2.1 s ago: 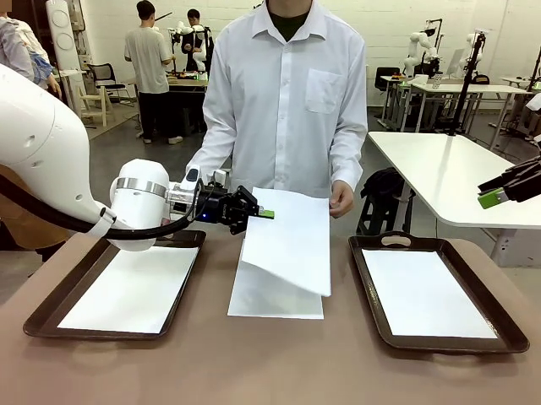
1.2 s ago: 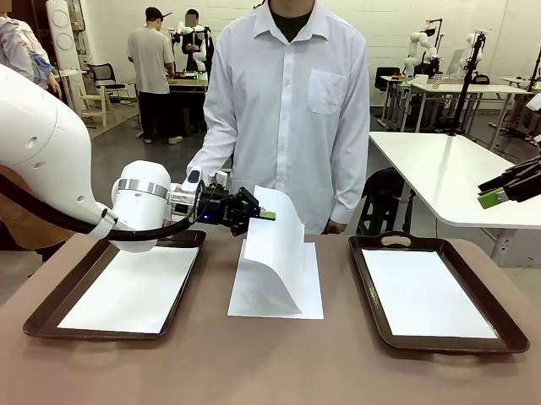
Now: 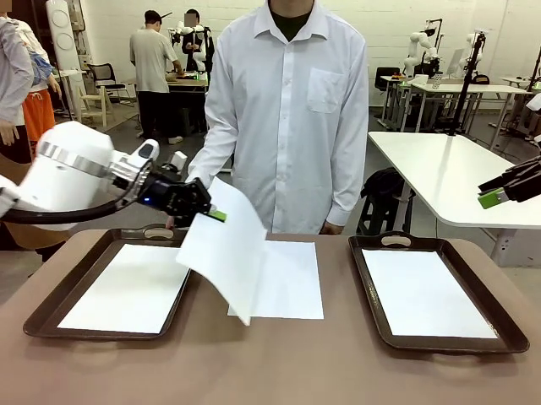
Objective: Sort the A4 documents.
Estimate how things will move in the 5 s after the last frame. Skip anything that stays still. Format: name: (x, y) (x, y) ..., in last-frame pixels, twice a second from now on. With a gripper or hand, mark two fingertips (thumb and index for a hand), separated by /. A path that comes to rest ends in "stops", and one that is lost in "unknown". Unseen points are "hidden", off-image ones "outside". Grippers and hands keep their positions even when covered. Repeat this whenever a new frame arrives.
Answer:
white A4 sheet: (227, 245) (179, 245) (157, 252) (153, 259) (151, 266) (145, 271) (139, 276) (139, 279) (137, 281) (135, 282) (134, 285)
hand on the left: (185, 210)/(167, 228) (188, 209)/(170, 224) (189, 208)/(171, 222) (191, 208)/(172, 221) (192, 208)/(173, 222) (192, 208)/(172, 224) (193, 208)/(172, 226) (193, 208)/(172, 226) (194, 208)/(173, 226) (194, 206)/(173, 223) (196, 201)/(178, 215)
robot's left gripper: (223, 219)/(223, 219) (180, 218)/(180, 218) (156, 225)/(156, 226) (143, 238)/(143, 238) (139, 248)/(139, 248) (127, 252)/(127, 252) (127, 254)/(127, 254) (128, 259)/(127, 259) (133, 261)/(120, 265) (133, 250)/(105, 258) (132, 247)/(99, 256)

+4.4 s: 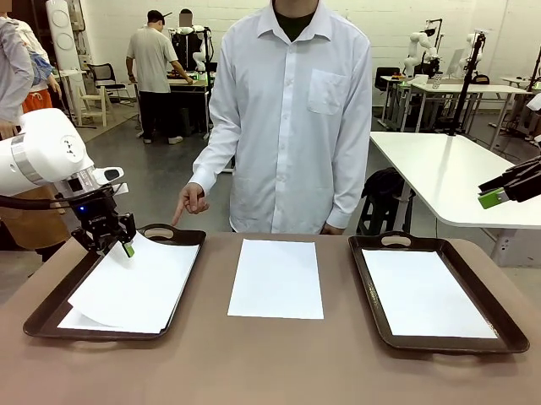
hand on the left: (194, 208)/(173, 225) (192, 197)/(172, 213) (214, 214)/(203, 223) (228, 226)/(222, 231) stops
robot's left gripper: (133, 252)/(107, 259) (132, 247)/(100, 256) (134, 246)/(100, 256) (133, 247)/(100, 256) (133, 247)/(100, 256) (137, 221)/(105, 228) (135, 187)/(103, 189) (141, 168)/(113, 161) (129, 186)/(108, 177) (136, 183)/(116, 176) (137, 184)/(116, 176)

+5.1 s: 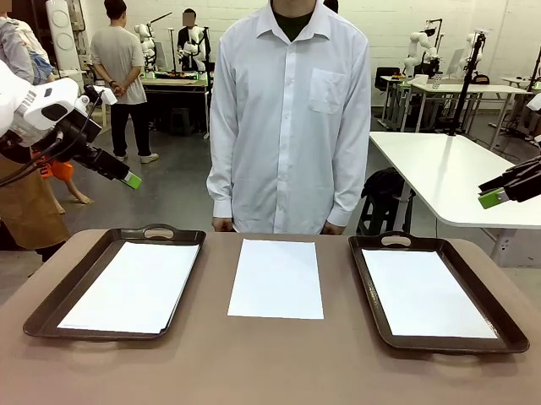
white A4 sheet: (276, 278) (276, 278) (276, 278) (280, 253) (289, 228) (293, 222) (290, 222) (281, 222) (270, 224) (259, 226) (252, 224)
hand on the left: (229, 230)/(223, 235) (234, 219)/(229, 224) (243, 240)/(235, 251) (251, 224)/(244, 229) (258, 209)/(251, 213) (261, 201)/(253, 206) (262, 199)/(254, 204) (259, 200)/(255, 202) (253, 201)/(257, 201) (247, 202)/(258, 200) (243, 202)/(257, 198)
hand on the right: (323, 234)/(328, 239) (319, 227)/(321, 233) (314, 238)/(319, 252) (312, 221)/(317, 235) (313, 207)/(321, 217) (314, 202)/(323, 209) (312, 203)/(322, 208) (329, 205)/(342, 213) (362, 208)/(377, 222) (394, 211)/(413, 230) (403, 212)/(423, 233)

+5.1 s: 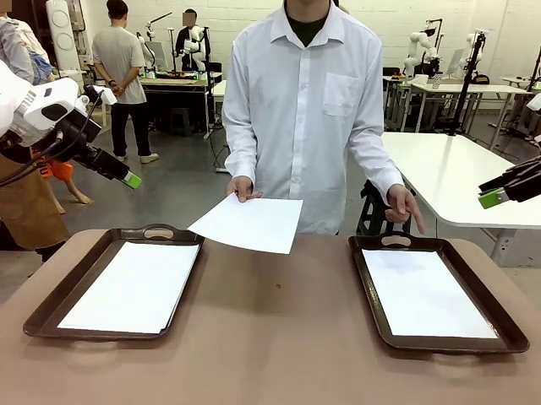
robot's right gripper: (483, 193)/(481, 203) (482, 193)/(481, 203) (432, 217)/(427, 215) (383, 218)/(379, 201) (342, 225)/(336, 203) (318, 231)/(310, 203) (310, 228)/(302, 197) (306, 227)/(299, 195) (308, 226)/(302, 195) (307, 234)/(303, 202) (297, 229)/(292, 197)

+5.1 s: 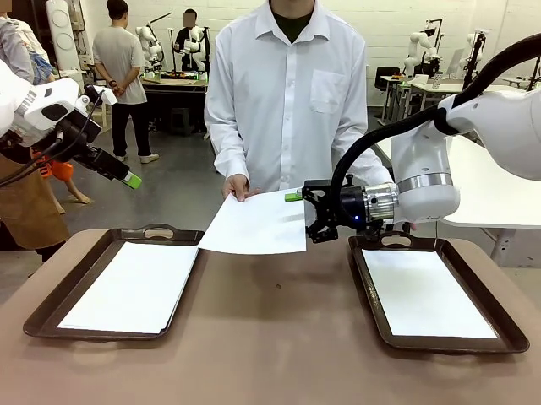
white A4 sheet: (260, 223) (260, 222) (265, 226) (272, 232) (279, 238) (288, 240) (298, 239) (321, 239) (361, 240) (402, 242) (419, 250)
hand on the left: (241, 201)/(254, 197) (242, 201)/(255, 197) (240, 207)/(249, 204) (236, 216)/(239, 217) (233, 226)/(229, 230) (230, 230)/(224, 235) stops
robot's right gripper: (295, 228)/(290, 197) (286, 230)/(282, 211) (284, 223)/(283, 218) (283, 222)/(283, 222) (283, 224)/(283, 224) (284, 223)/(284, 222) (289, 221)/(289, 221) (335, 225)/(335, 225) (403, 220)/(403, 219) (424, 219)/(425, 219) (429, 231)/(429, 230)

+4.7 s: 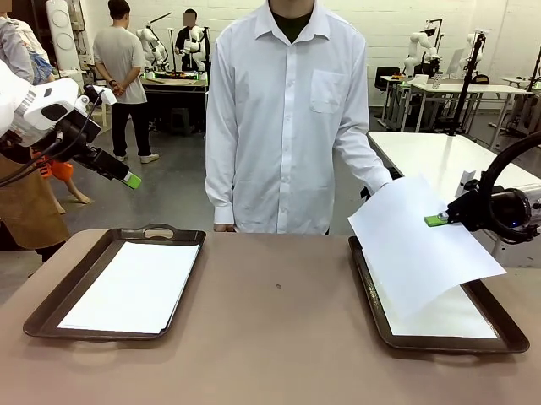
white A4 sheet: (418, 242) (420, 256) (419, 270) (419, 278) (422, 281) (426, 281) (429, 281) (431, 285) (435, 287) (440, 290) (440, 289)
hand on the right: (393, 208)/(412, 227) (393, 208)/(412, 227) (394, 209)/(413, 227) (390, 213)/(410, 229) (390, 213)/(410, 229) (389, 213)/(409, 230) (388, 218)/(407, 233) (378, 224)/(395, 236) (354, 228)/(366, 237) (330, 232)/(336, 238) (325, 233)/(330, 238)
robot's right gripper: (429, 224)/(429, 224) (427, 236)/(427, 235) (424, 250)/(424, 250) (428, 261)/(428, 261) (433, 267)/(433, 267) (435, 267)/(435, 267) (436, 271)/(433, 266) (449, 276)/(438, 261) (465, 274)/(443, 258) (473, 271)/(445, 258) (474, 268)/(443, 257)

